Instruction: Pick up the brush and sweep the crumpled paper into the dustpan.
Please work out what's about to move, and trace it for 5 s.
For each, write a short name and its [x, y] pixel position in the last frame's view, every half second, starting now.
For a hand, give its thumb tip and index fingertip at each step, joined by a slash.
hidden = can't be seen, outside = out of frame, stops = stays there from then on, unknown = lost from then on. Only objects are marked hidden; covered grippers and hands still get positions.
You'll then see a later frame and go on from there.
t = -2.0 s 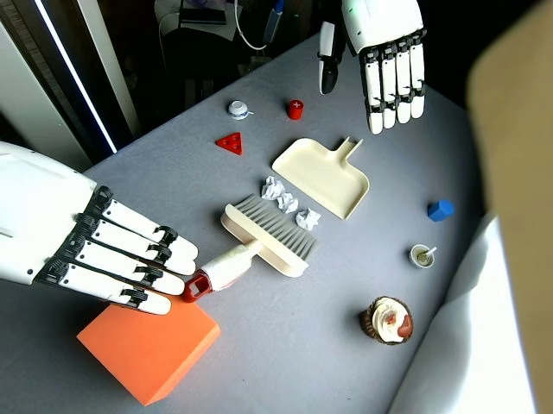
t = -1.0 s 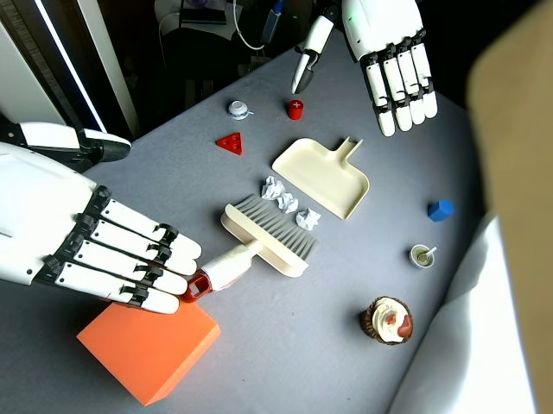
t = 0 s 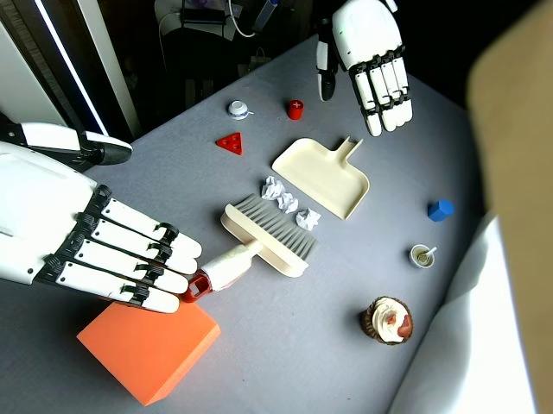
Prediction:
right robot hand: [326, 99]/[376, 135] [314, 106]/[366, 143] [318, 113]/[371, 150] [321, 120]/[372, 157] [323, 124]/[373, 162] [325, 128]/[375, 166] [325, 131]/[375, 170] [325, 133]/[374, 172] [325, 135]/[372, 173] [331, 136]/[367, 166] [338, 137]/[362, 159]

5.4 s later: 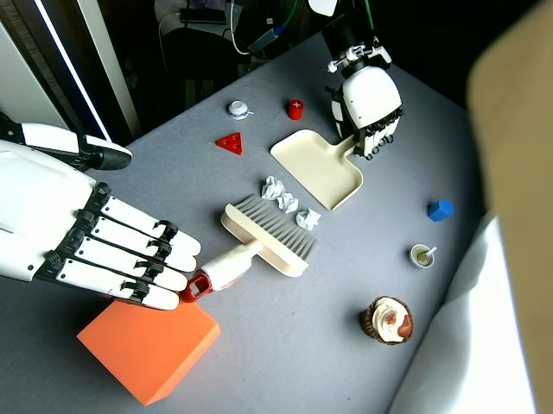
beige dustpan: [318, 167] [317, 165] [316, 162] [327, 166] [327, 167] [328, 172] [327, 173] stops
left robot hand: [130, 158]/[199, 248] [135, 154]/[205, 247] [183, 145]/[260, 207] [220, 168]/[305, 191] [223, 197]/[319, 208] [192, 238]/[296, 234] [179, 251]/[283, 243] [189, 262]/[293, 260] [201, 263]/[300, 266] [209, 263]/[304, 269] [211, 270]/[299, 279]
right robot hand: [344, 138]/[359, 154] [346, 138]/[358, 154] [348, 136]/[359, 154] [359, 135]/[372, 154] [359, 137]/[372, 155] [363, 139]/[375, 157] stops

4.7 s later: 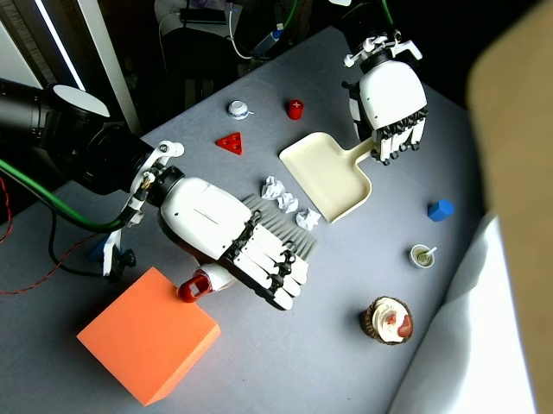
brush with red-tipped handle: [256, 244] [255, 246] [252, 244] [245, 241] [245, 239] [247, 233] [249, 226] [244, 231] [239, 226] [226, 223] [207, 219]
orange box: [149, 336] [148, 338] [144, 337] [137, 335] stops
left robot hand: [212, 263]/[305, 270] [210, 274]/[296, 286] [213, 271]/[272, 285] [213, 262]/[241, 272] [212, 258]/[235, 266] [210, 248]/[235, 259] [208, 239]/[235, 252] [206, 238]/[237, 252] [209, 227]/[242, 244] [203, 218]/[236, 236] [191, 212]/[224, 230]

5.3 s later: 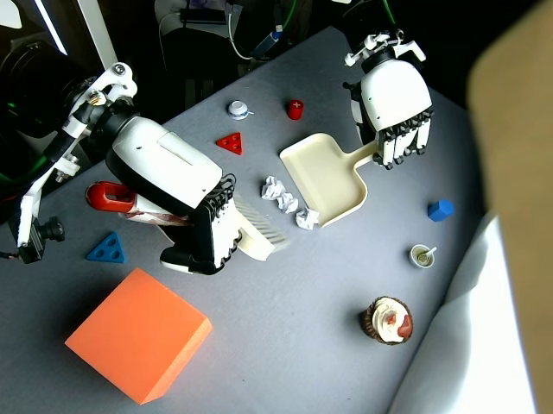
beige dustpan: [326, 177] [326, 177] [324, 177] [321, 178] [320, 178] [317, 179] [314, 180] [310, 181] [307, 182] [305, 182] [302, 182]
brush with red-tipped handle: [196, 216] [213, 211] [226, 210] [232, 219] [254, 215] [259, 206] [265, 198] [264, 193] [242, 200] [225, 206] [230, 200]
crumpled paper ball: [273, 188] [273, 188] [273, 188] [273, 188] [283, 185] hidden hidden hidden hidden [267, 173] [265, 173]
crumpled paper ball: [288, 203] [288, 203] [288, 203] [288, 203] [296, 198] hidden hidden hidden hidden [279, 197] [278, 196]
crumpled paper ball: [308, 219] [308, 219] [307, 219] [304, 219] [308, 208] [312, 201] [316, 195] [318, 190] [309, 193] [301, 196] [299, 195]
left robot hand: [184, 208]/[216, 226] [203, 200]/[234, 217] [217, 198]/[245, 214] [222, 209]/[250, 225] [247, 205]/[272, 220] [252, 197]/[278, 212] [257, 189]/[284, 203] [256, 183]/[284, 198] [232, 191]/[261, 206] [214, 196]/[243, 212] [221, 191]/[249, 206]
right robot hand: [366, 144]/[378, 162] [366, 144]/[377, 162] [365, 145]/[375, 163] [362, 146]/[372, 164] [360, 147]/[371, 165] [358, 147]/[368, 165] [355, 148]/[365, 166] [352, 149]/[362, 167] [349, 149]/[359, 167] [346, 150]/[356, 168] [344, 150]/[354, 167]

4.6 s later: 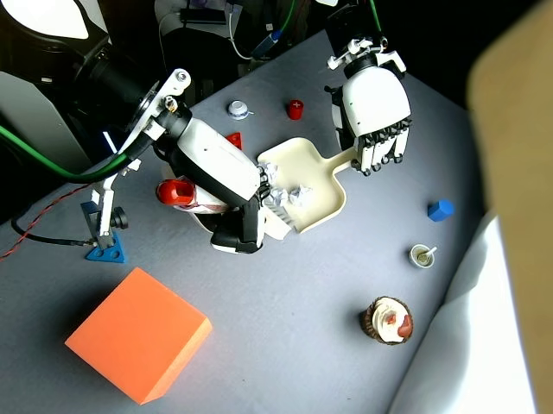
brush with red-tipped handle: [225, 205] [232, 199] [253, 198] [259, 186] [261, 179] [262, 179] [263, 179] [264, 179] [266, 181] [272, 186] [276, 191]
crumpled paper ball: [301, 196] [298, 195] [300, 194] [308, 188] [312, 184] stops
left robot hand: [215, 195]/[244, 211] [223, 190]/[250, 204] [246, 189]/[271, 204] [253, 176]/[279, 190] [256, 171]/[282, 184] [257, 170]/[283, 183] [259, 169]/[285, 182] [260, 169]/[285, 182] [261, 172]/[287, 185] [265, 176]/[291, 190] [268, 181]/[294, 196]

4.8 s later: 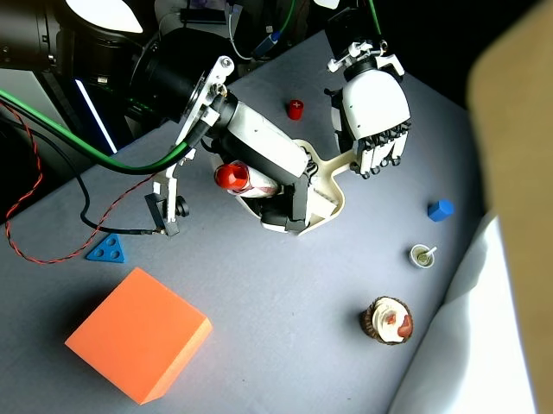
brush with red-tipped handle: [275, 189] [279, 195] [274, 212] [254, 240] [229, 242] [227, 235] [226, 237] [226, 235] [226, 233] [226, 231] [228, 227]
crumpled paper ball: hidden hidden hidden [271, 168] [270, 168] [271, 168] [272, 169] [273, 170] [259, 176] [250, 179] [251, 178]
crumpled paper ball: [309, 184] hidden hidden [296, 189] [295, 191] [295, 191] [296, 193] [297, 194] [298, 197] stops
left robot hand: [267, 179]/[293, 192] [269, 185]/[296, 200] [262, 203]/[291, 220] [240, 232]/[269, 252] [213, 235]/[243, 254] [213, 228]/[242, 246] [211, 230]/[240, 249] [210, 228]/[240, 247] [211, 226]/[240, 245] [211, 225]/[240, 243] [211, 222]/[241, 240]
right robot hand: [345, 153]/[354, 170] [346, 153]/[355, 170] [346, 153]/[355, 170] [344, 153]/[354, 170] [343, 153]/[353, 170] [344, 153]/[354, 170] [345, 153]/[355, 170] [346, 153]/[356, 170] [343, 154]/[360, 178] [341, 155]/[363, 185] [341, 155]/[364, 185]

